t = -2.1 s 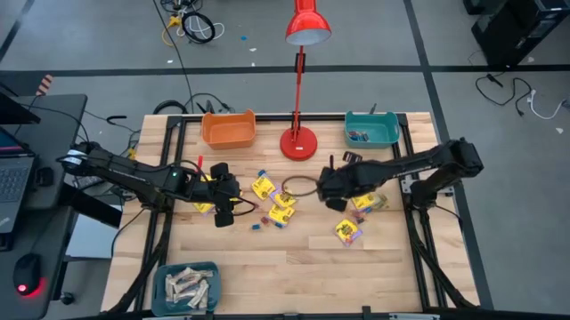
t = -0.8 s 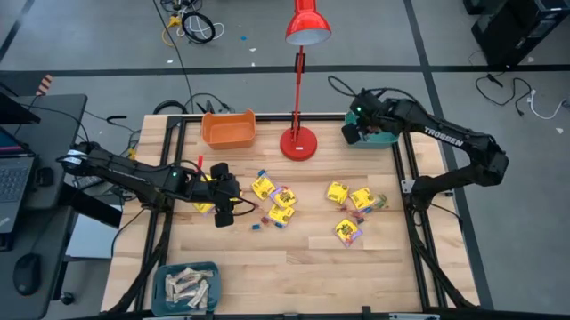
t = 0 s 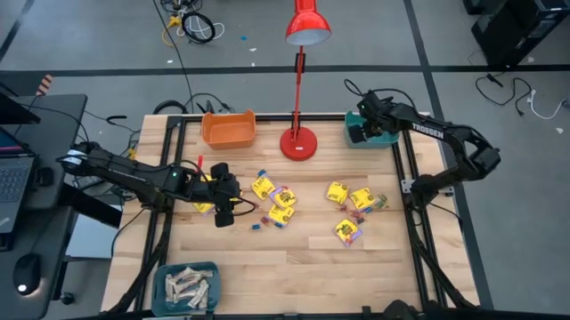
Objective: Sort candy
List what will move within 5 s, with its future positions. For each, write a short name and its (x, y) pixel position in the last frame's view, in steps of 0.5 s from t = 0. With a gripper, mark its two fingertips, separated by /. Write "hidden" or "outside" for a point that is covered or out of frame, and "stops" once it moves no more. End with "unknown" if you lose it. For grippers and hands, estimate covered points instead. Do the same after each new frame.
robot's left gripper: (241, 191)/(243, 201) (242, 191)/(243, 201) (241, 193)/(242, 203) (243, 194)/(244, 204) (243, 194)/(244, 204) (236, 194)/(237, 204) (225, 193)/(226, 202) (225, 193)/(226, 202) (228, 192)/(229, 202) stops
robot's right gripper: (367, 131)/(369, 131) (364, 129)/(368, 128) (349, 119)/(353, 117) (327, 144)/(329, 141) (288, 192)/(289, 187) (268, 209)/(268, 204) (256, 220)/(256, 215) (255, 227)/(255, 222) (256, 230)/(255, 223) stops

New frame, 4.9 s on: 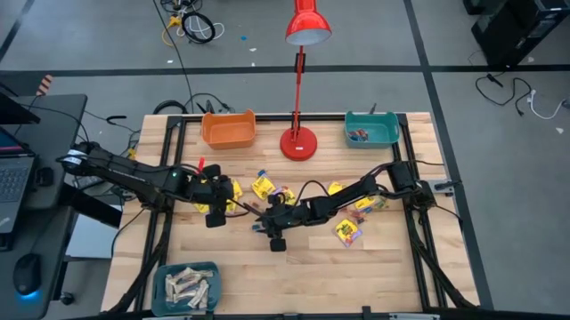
blue wrapped candy: (256, 227) hidden hidden hidden hidden (256, 227) (256, 226) (257, 225) (261, 221) (271, 207) hidden
robot's right gripper: (257, 232)/(256, 223) (257, 231)/(257, 222) (252, 230)/(252, 221) (251, 230)/(251, 221) (258, 232)/(258, 223) (259, 232)/(258, 224) (262, 230)/(262, 227) (262, 230)/(262, 230) (263, 226)/(263, 226) (286, 202)/(286, 202) (323, 159)/(323, 159)

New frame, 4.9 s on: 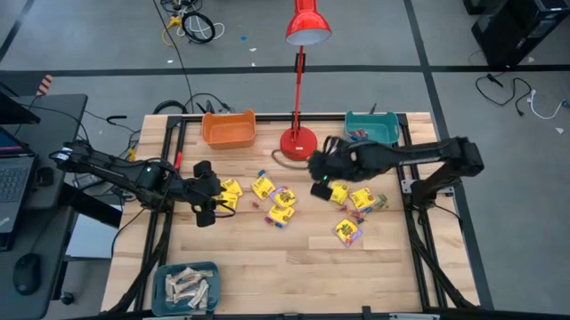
robot's right gripper: (318, 166)/(318, 166) (344, 136)/(344, 136) (366, 125)/(366, 125) (376, 130)/(376, 130) (375, 130)/(375, 130) (373, 139)/(373, 139) (371, 141)/(372, 141) (370, 139)/(373, 138) (370, 134)/(376, 133) (355, 128)/(360, 125) (322, 153)/(325, 148)

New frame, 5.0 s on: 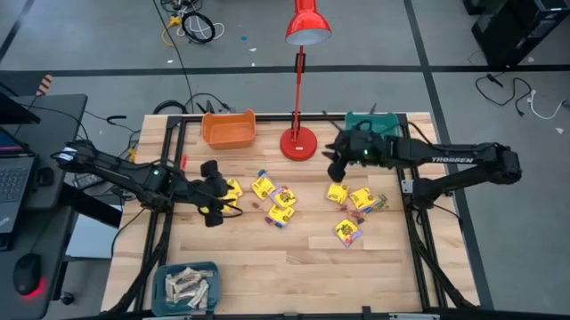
red wrapped candy: (256, 205) (256, 205) hidden hidden hidden hidden hidden (273, 207) stops
robot's left gripper: (234, 189)/(236, 199) (255, 199)/(254, 209) (257, 199)/(255, 209) (255, 200)/(252, 209) (255, 200)/(253, 209) (254, 205)/(254, 206) (263, 206)/(263, 206) (269, 207)/(269, 207) stops
robot's right gripper: (322, 153)/(325, 148) (318, 176)/(320, 170) (318, 184)/(320, 178) (319, 187)/(321, 180) (319, 185)/(321, 179) (319, 186)/(321, 179) (299, 203)/(300, 197) (281, 212)/(282, 205) (281, 212)/(281, 205) stops

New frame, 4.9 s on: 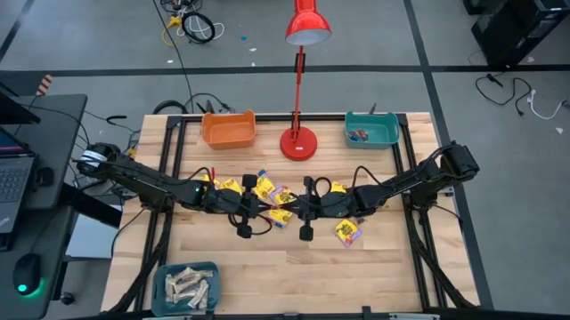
red wrapped candy: (274, 207) (275, 207) (296, 180) hidden hidden hidden hidden hidden hidden hidden hidden
robot's left gripper: (272, 206)/(272, 207) (270, 202)/(269, 209) (263, 197)/(263, 206) (264, 197)/(264, 206) (264, 197)/(264, 206) (264, 197)/(264, 206) (264, 197)/(264, 206) (264, 197)/(264, 206) (264, 198)/(264, 207) (263, 198)/(263, 207) (262, 204)/(262, 213)
robot's right gripper: (280, 208)/(280, 207) (280, 207)/(280, 207) (300, 179)/(300, 179) (341, 129)/(341, 129) (356, 120)/(356, 120) (353, 126)/(353, 126) (350, 127)/(351, 127) (349, 127)/(352, 126) (347, 127)/(353, 125) (345, 127)/(351, 124) (341, 123)/(347, 119)

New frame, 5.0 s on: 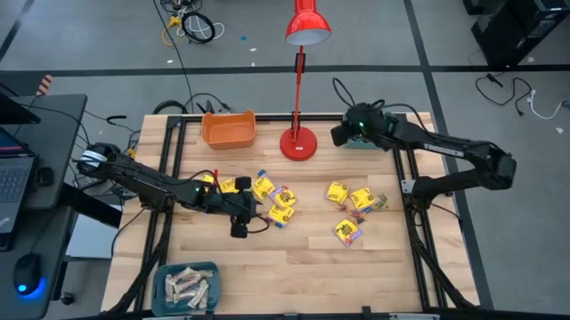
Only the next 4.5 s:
robot's left gripper: (262, 204)/(262, 213) (260, 214)/(259, 222) (266, 216)/(264, 224) (266, 213)/(264, 221) (267, 213)/(266, 222) (266, 216)/(265, 220) (266, 216)/(265, 219) (266, 215)/(265, 217) (261, 212)/(260, 217) (259, 211)/(258, 215)
robot's right gripper: (341, 123)/(347, 119) (322, 153)/(326, 147) (320, 175)/(323, 168) (320, 183)/(323, 176) stops

